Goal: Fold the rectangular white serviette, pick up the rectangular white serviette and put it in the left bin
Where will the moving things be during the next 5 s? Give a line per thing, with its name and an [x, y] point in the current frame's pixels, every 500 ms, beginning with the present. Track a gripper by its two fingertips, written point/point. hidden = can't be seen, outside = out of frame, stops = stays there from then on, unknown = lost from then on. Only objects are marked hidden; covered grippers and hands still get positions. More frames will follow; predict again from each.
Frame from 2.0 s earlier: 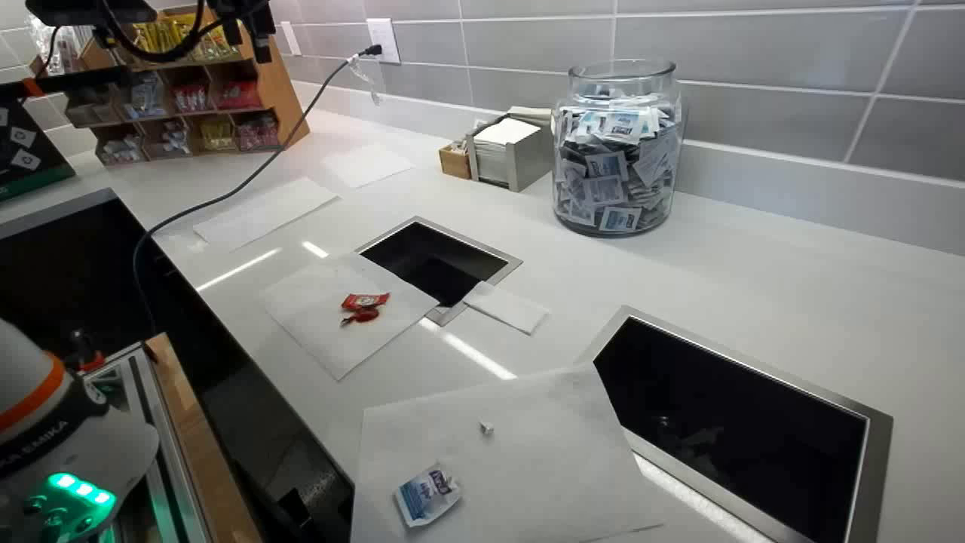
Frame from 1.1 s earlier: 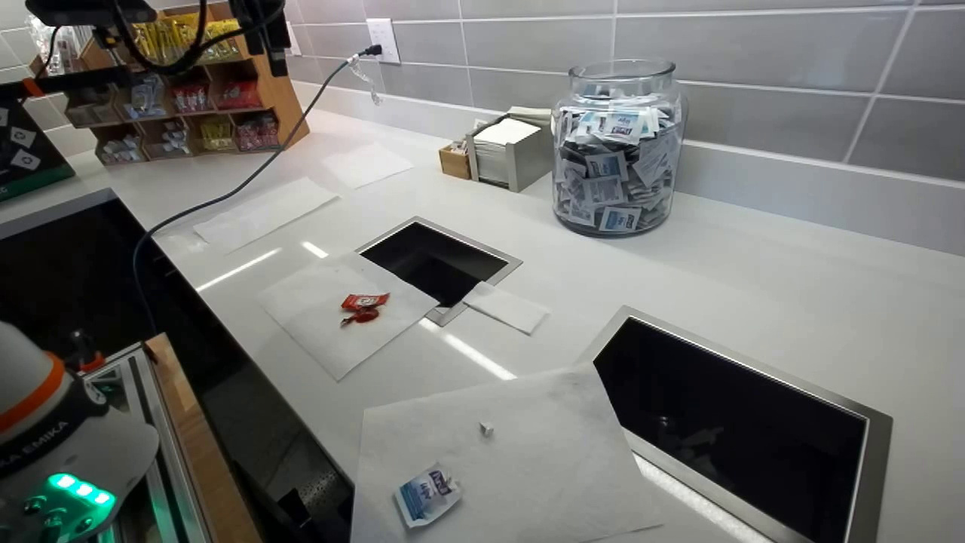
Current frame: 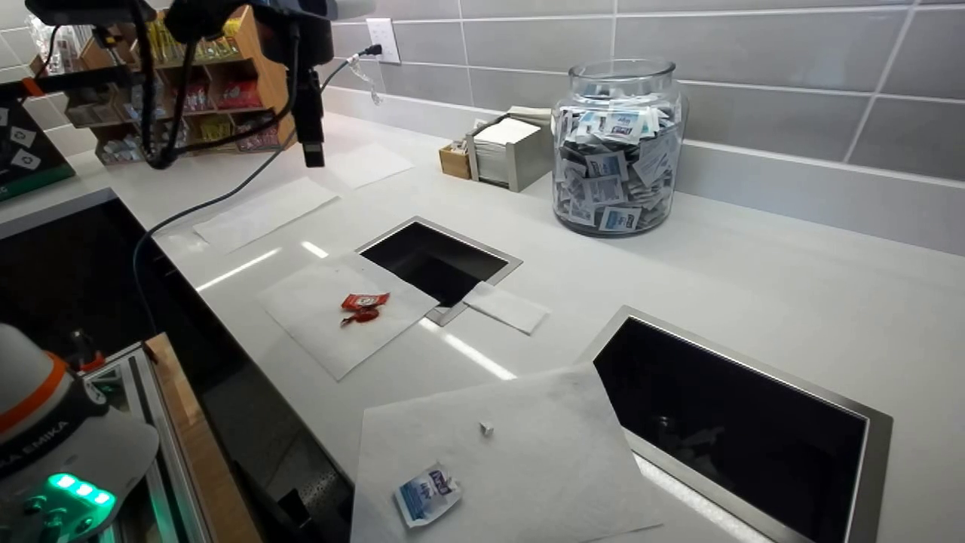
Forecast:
gripper: [317, 167]/[313, 136] [395, 214]/[391, 183] [451, 228]/[430, 208] [457, 235]/[432, 216] [482, 250]/[440, 237] [483, 272]/[439, 254] [490, 299]/[447, 276] [505, 312]/[461, 287] [517, 314]/[472, 291] [520, 317]/[476, 294] [518, 311]/[495, 300]

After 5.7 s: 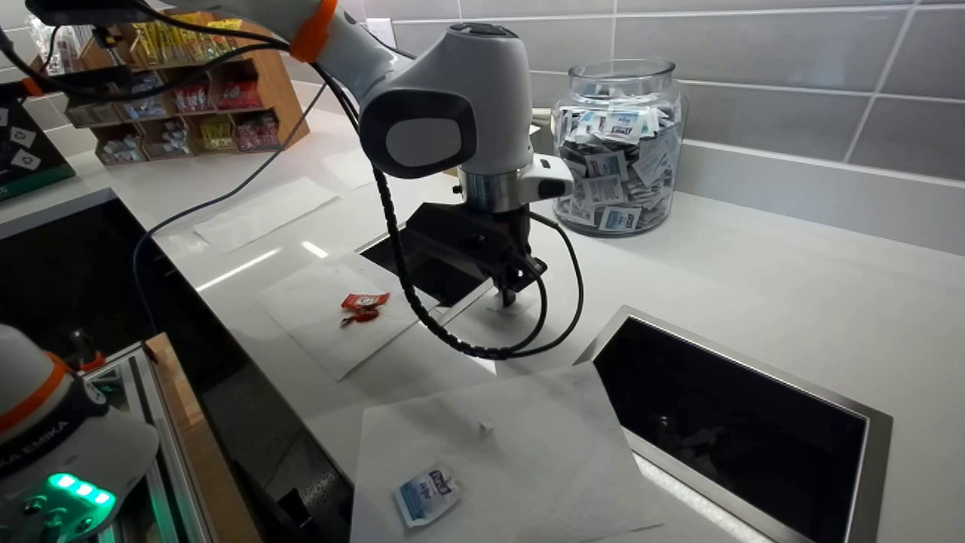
gripper: [508, 303]/[508, 303] [517, 307]/[498, 298] [532, 311]/[487, 289] [535, 322]/[489, 297] [524, 314]/[492, 294] [512, 306]/[505, 301] [511, 308]/[506, 303] [515, 304]/[494, 277] [488, 303]/[472, 258] [482, 313]/[479, 265] [490, 315]/[491, 266]

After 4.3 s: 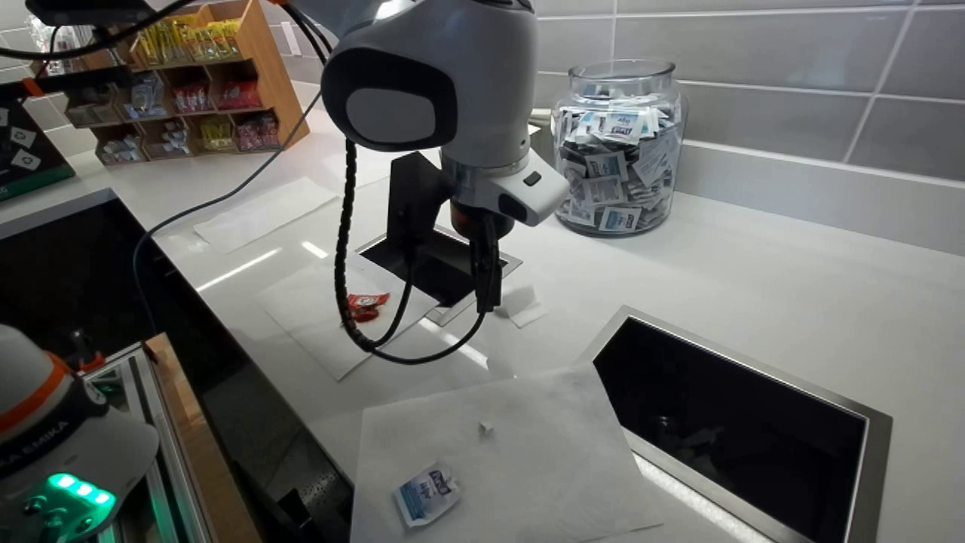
rectangular white serviette: [520, 305] [520, 305] [520, 305] [520, 305] [522, 303] [526, 306] [529, 306] [535, 305] [534, 287] [496, 272] [470, 284]
gripper: [485, 310]/[477, 264] [485, 313]/[484, 265] [500, 315]/[501, 266] [496, 311]/[498, 263] [498, 311]/[499, 264] [517, 316]/[512, 270] [522, 321]/[514, 288] [524, 313]/[521, 306] [522, 297]/[522, 296] [483, 263]/[483, 262] [457, 284]/[457, 284]

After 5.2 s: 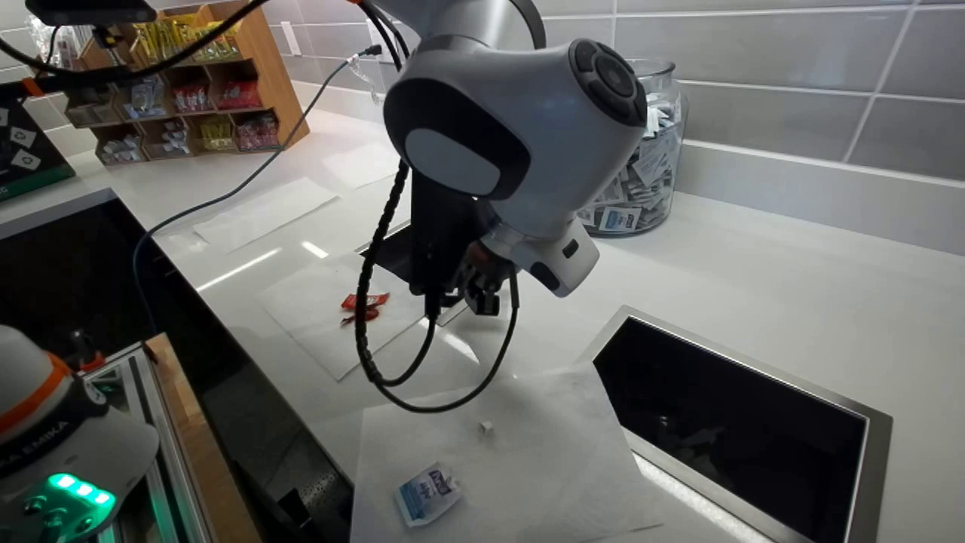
rectangular white serviette: [470, 293] [499, 307] [504, 307] [507, 306] [510, 305] [510, 305] [510, 305] [510, 304] [510, 296] [489, 276] [468, 256]
gripper: [463, 296]/[463, 295] [486, 315]/[486, 314] [498, 317]/[496, 310] [517, 305]/[505, 272] [530, 309]/[496, 277] [561, 296]/[513, 281] [545, 299]/[497, 283] [527, 317]/[489, 302] [518, 311]/[508, 308] [498, 299]/[497, 298] [467, 261]/[465, 260]

